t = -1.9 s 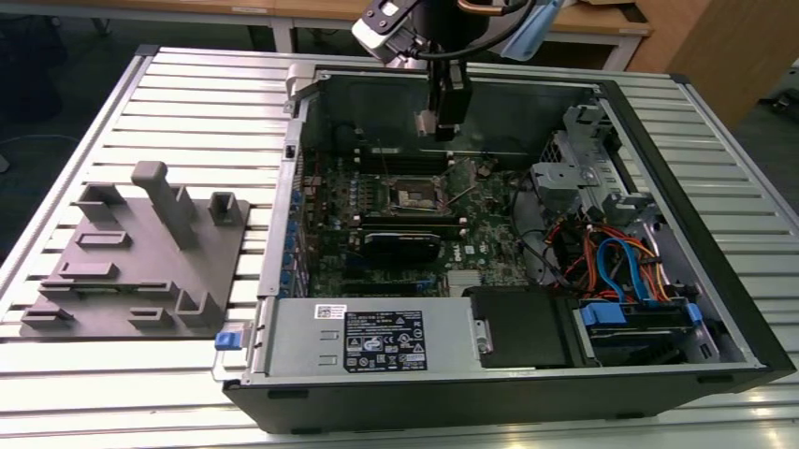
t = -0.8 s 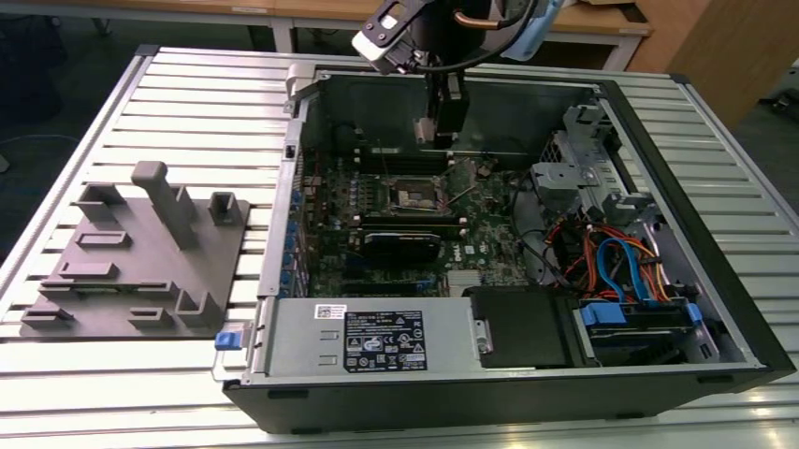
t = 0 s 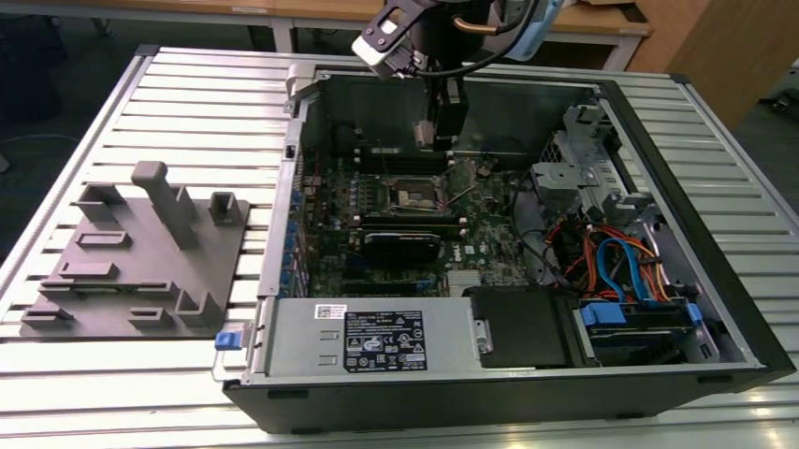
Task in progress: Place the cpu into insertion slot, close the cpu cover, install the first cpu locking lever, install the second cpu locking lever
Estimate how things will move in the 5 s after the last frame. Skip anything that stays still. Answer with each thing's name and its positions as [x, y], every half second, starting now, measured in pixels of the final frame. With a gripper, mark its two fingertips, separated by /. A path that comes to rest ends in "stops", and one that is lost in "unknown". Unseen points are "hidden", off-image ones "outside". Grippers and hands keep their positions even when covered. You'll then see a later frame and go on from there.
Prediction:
silver cpu chip: [424, 132] [424, 135] [424, 137] [424, 137] [424, 137] [424, 137] [424, 140] [423, 145] stops
gripper: [437, 159]/[433, 134] [437, 161]/[432, 137] [436, 163]/[432, 138] [436, 163]/[432, 139] [436, 163]/[432, 139] [436, 163]/[432, 139] [436, 165]/[432, 141] [435, 170]/[431, 146] stops

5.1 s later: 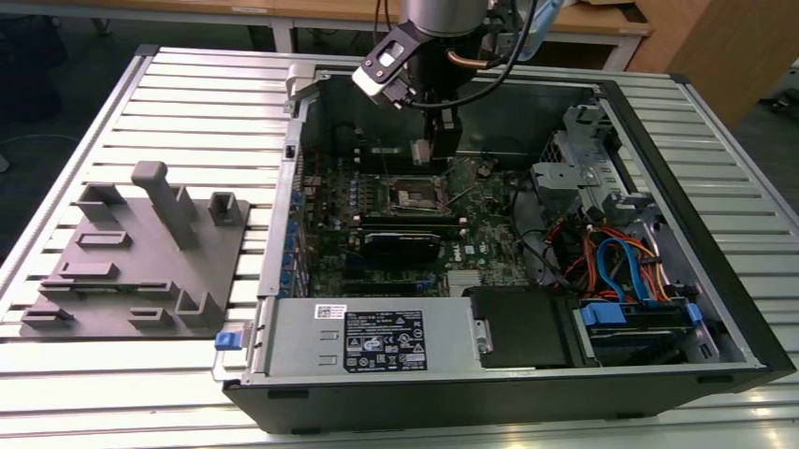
silver cpu chip: [422, 151] [421, 154] [421, 157] [420, 160] [419, 162] [419, 165] [418, 168] [417, 172] [416, 176] stops
gripper: [434, 176]/[430, 152] [433, 178]/[429, 154] [432, 182]/[429, 157] [432, 185]/[428, 161] [431, 187]/[427, 163] [431, 187]/[427, 163] [430, 191]/[426, 168] [428, 195]/[424, 172] [427, 199]/[423, 176] stops

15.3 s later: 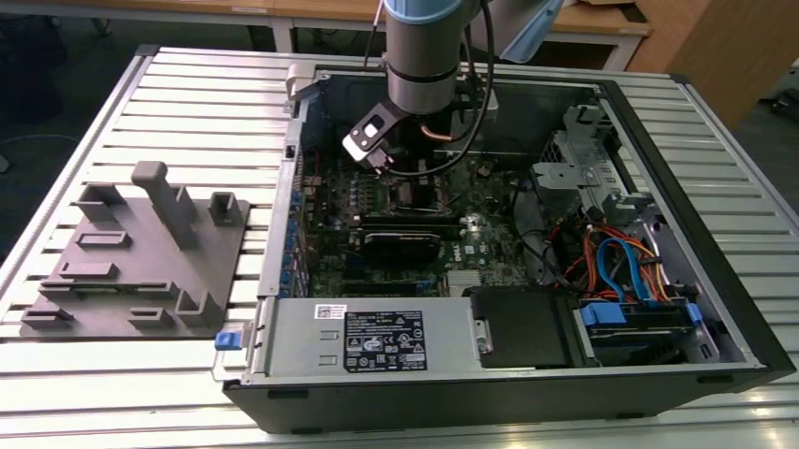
gripper: [416, 216]/[414, 189] [416, 215]/[414, 188] [417, 212]/[414, 186] [416, 209]/[414, 183] [416, 208]/[414, 183] [415, 203]/[414, 189] [414, 198]/[414, 195] stops

